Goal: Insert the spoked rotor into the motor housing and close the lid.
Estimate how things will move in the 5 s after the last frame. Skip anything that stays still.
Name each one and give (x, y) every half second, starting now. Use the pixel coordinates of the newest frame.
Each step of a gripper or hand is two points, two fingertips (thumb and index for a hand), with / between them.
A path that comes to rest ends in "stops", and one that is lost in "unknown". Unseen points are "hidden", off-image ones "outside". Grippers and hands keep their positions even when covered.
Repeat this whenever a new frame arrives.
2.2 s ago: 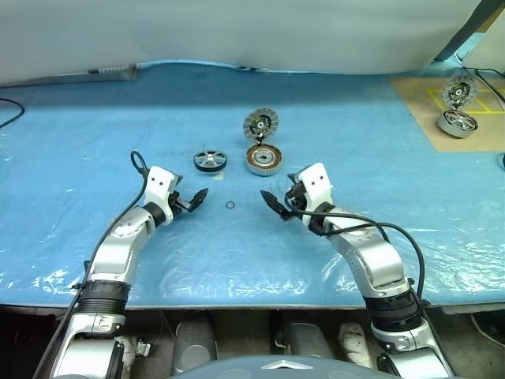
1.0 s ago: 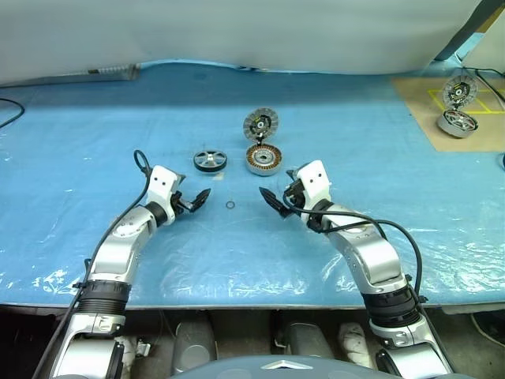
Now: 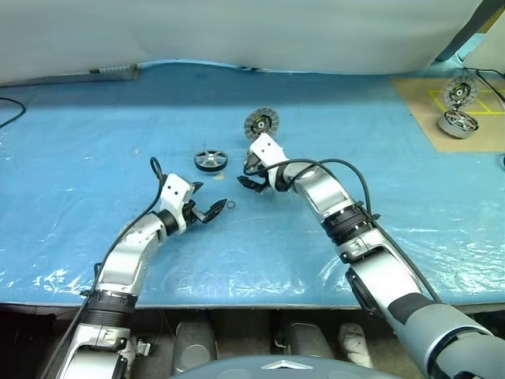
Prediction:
motor housing with copper coils: (264, 159) (264, 159) (263, 160) (264, 172) (267, 181) (270, 188) stops
round motor lid with circuit board: (260, 125) (260, 125) (260, 125) (262, 137) (266, 145) (270, 152) (267, 153) (264, 153) (263, 153) (257, 154) (253, 154)
left gripper: (226, 199)/(204, 183) (230, 201)/(207, 184) (229, 200)/(204, 184) (227, 200)/(204, 184) (227, 200)/(203, 184) (228, 201)/(204, 186) (224, 202)/(200, 186) (215, 208)/(192, 191) (209, 212)/(186, 193) (208, 213)/(185, 195) (213, 213)/(190, 193)
right gripper: (237, 178)/(249, 156) (241, 175)/(253, 153) (249, 170)/(255, 152) (251, 181)/(256, 163) (249, 195)/(256, 173) (247, 207)/(256, 181) (242, 203)/(261, 179) (226, 200)/(250, 177) (211, 206)/(234, 183) (207, 211)/(230, 189) (210, 193)/(234, 173)

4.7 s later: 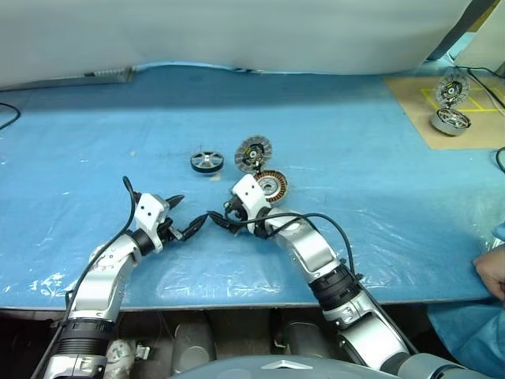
motor housing with copper coils: (268, 186) (269, 186) (269, 186) (269, 186) (271, 186) (274, 186) (276, 186) (278, 187) (280, 188) (278, 187) (276, 186)
round motor lid with circuit board: (253, 154) (252, 154) (252, 154) (251, 154) (253, 154) (256, 153) (258, 153) (260, 152) stops
small dark ring washer: (226, 205) (226, 205) (226, 205) (226, 205) (240, 198) (268, 189) (282, 186) hidden hidden (279, 182) (278, 182)
left gripper: (208, 214)/(185, 196) (215, 212)/(193, 192) (232, 212)/(213, 190) (233, 204)/(225, 194) (245, 199)/(240, 193) (271, 191)/(268, 185) (285, 188)/(281, 182) (285, 192)/(280, 182) (282, 195)/(278, 182) (263, 186)/(261, 182) (245, 192)/(243, 191)
right gripper: (207, 212)/(230, 190) (212, 181)/(238, 161) (246, 193)/(271, 176) (250, 195)/(276, 178) (259, 202)/(285, 185) (271, 213)/(297, 196) (278, 215)/(303, 200) (282, 211)/(301, 200) (291, 204)/(297, 201) (300, 195)/(303, 193) (296, 187)/(299, 184)

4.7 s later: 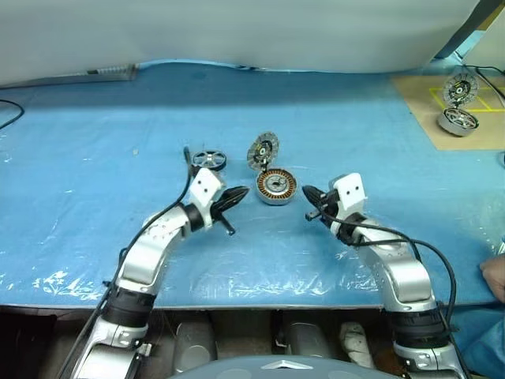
left gripper: (249, 189)/(246, 187) (243, 194)/(241, 193) (238, 200)/(236, 198) (237, 203)/(234, 201) (239, 205)/(237, 203) (242, 207)/(240, 205) (227, 184)/(222, 180) (211, 161)/(203, 155) (214, 161)/(201, 149) (214, 165)/(202, 150) (213, 170)/(200, 154)
right gripper: (302, 188)/(305, 186) (292, 186)/(295, 184) (282, 184)/(285, 182) (276, 183)/(278, 181) (272, 184)/(274, 181) (271, 183)/(273, 181) (270, 189)/(273, 186) (269, 194)/(272, 191) stops

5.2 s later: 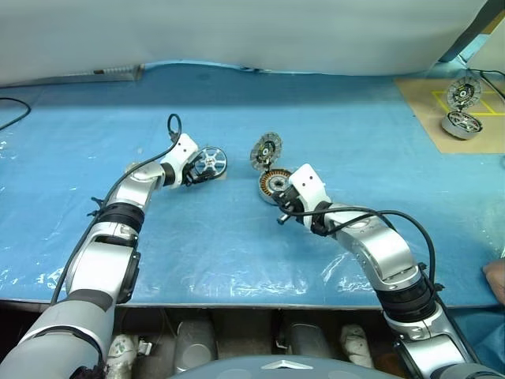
spoked rotor: (210, 163) (209, 163) (210, 161) (209, 162) (203, 167) (215, 181) (253, 186) (280, 178) stops
left gripper: (213, 173)/(200, 156) (204, 174)/(192, 158) (202, 169)/(198, 163) (201, 168)/(198, 165) (194, 173)/(191, 170) (206, 189)/(203, 186) (242, 193)/(239, 190) (269, 184)/(266, 181) stops
right gripper: (271, 196)/(275, 193) (270, 194)/(273, 191) (270, 194)/(273, 191) (270, 194)/(273, 191) (278, 187)/(281, 184) (285, 182)/(288, 179) (290, 194)/(293, 191) (296, 208)/(298, 206) (299, 202)/(302, 201) stops

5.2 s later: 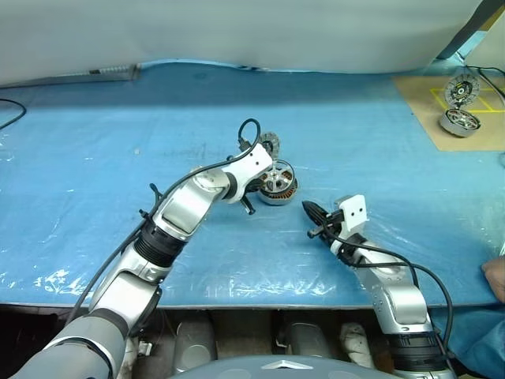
round motor lid with circuit board: (265, 151) (265, 151) (265, 151) (265, 151) (265, 151) (267, 151) (271, 152) (275, 153) (287, 176) (289, 180) (284, 176)
left gripper: (265, 183)/(263, 180) (266, 185)/(264, 182) (263, 196)/(264, 175) (279, 190)/(276, 177) (258, 188)/(256, 186) (230, 191)/(228, 188) (250, 168)/(248, 166) (270, 145)/(267, 143) (287, 168)/(284, 165) (279, 167)/(276, 164) (256, 159)/(253, 157)
right gripper: (302, 203)/(305, 201) (294, 208)/(296, 206) stops
human hand: (502, 292)/(503, 302) (502, 292)/(503, 302) (502, 292)/(503, 302) (502, 292)/(503, 302) (502, 293)/(503, 303) (503, 295)/(503, 305) (503, 296)/(503, 307) (503, 298)/(503, 308) (503, 298)/(503, 308) (431, 251)/(419, 243) (312, 176)/(285, 148)

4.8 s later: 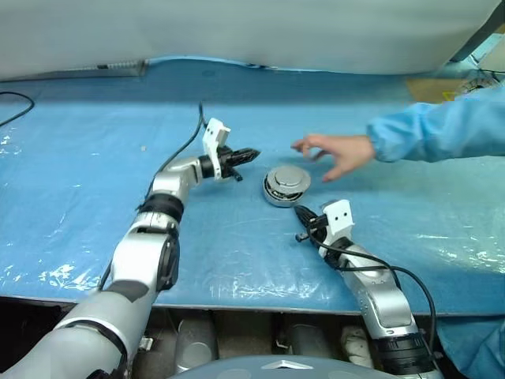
motor housing with copper coils: (283, 188) (269, 191) (260, 193) (260, 193) stops
round motor lid with circuit board: (289, 179) (278, 170) (268, 171) (264, 175) (264, 175) (259, 184) (258, 189) stops
spoked rotor: (284, 186) (270, 189) (260, 190) (260, 190) (260, 190) hidden hidden hidden hidden hidden hidden
left gripper: (260, 152)/(257, 150) (250, 170)/(246, 167) (242, 180)/(239, 178) (234, 184)/(231, 182) (234, 202)/(231, 200) stops
right gripper: (294, 207)/(297, 205) (292, 206)/(296, 204) (291, 205)/(294, 203) (298, 184)/(301, 182) (272, 155)/(275, 152) (248, 175)/(251, 172) (241, 177)/(246, 172) (243, 181)/(259, 166) (245, 189)/(265, 171) (245, 190)/(263, 174) (242, 189)/(261, 174)
human hand: (324, 180)/(291, 146) (294, 171)/(277, 150) (326, 185)/(318, 175) outside outside outside outside outside outside outside outside

